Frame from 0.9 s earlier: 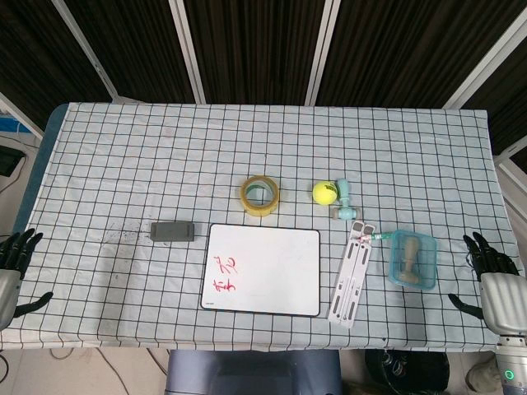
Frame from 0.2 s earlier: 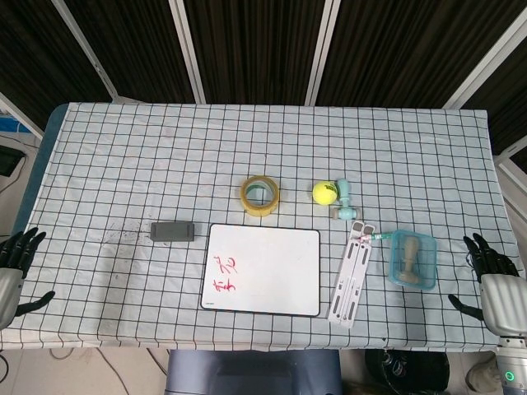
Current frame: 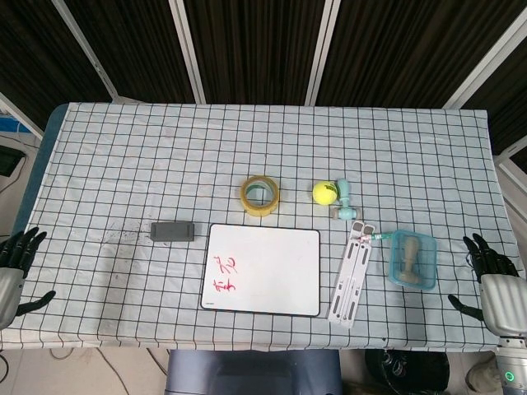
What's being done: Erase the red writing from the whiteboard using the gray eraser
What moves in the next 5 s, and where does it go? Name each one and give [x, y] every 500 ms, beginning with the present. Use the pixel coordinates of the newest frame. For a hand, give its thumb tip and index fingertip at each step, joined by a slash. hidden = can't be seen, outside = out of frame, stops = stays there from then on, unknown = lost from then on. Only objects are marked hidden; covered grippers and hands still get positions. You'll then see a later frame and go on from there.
gray eraser: [172, 231] [172, 231] [172, 231] [172, 231] [172, 231] [172, 231] [172, 231] [174, 231] [177, 227] [212, 230] [236, 248]
left robot hand: [54, 293]/[45, 234] [82, 282]/[86, 225] [121, 251]/[134, 198] [144, 248]/[160, 201] [157, 245]/[174, 211] [162, 243]/[179, 216] [163, 242]/[179, 216] [164, 242]/[180, 216] [167, 238]/[183, 211] [199, 239]/[220, 217] [223, 255]/[247, 235]

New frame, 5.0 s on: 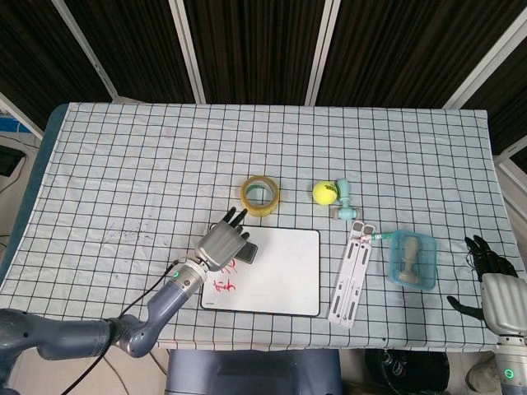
gray eraser: [236, 248] [235, 249] [226, 264] [224, 279] [230, 285] [230, 264] [205, 239] [174, 230] [162, 231] stops
left robot hand: [223, 255]/[247, 235] [222, 257]/[246, 238] [213, 272]/[237, 252] [211, 285]/[237, 266] [216, 290]/[244, 274] [217, 270]/[243, 252] [192, 246]/[215, 225] [162, 240]/[183, 216] [151, 244]/[176, 211] [141, 256]/[172, 209] [111, 268]/[137, 216]

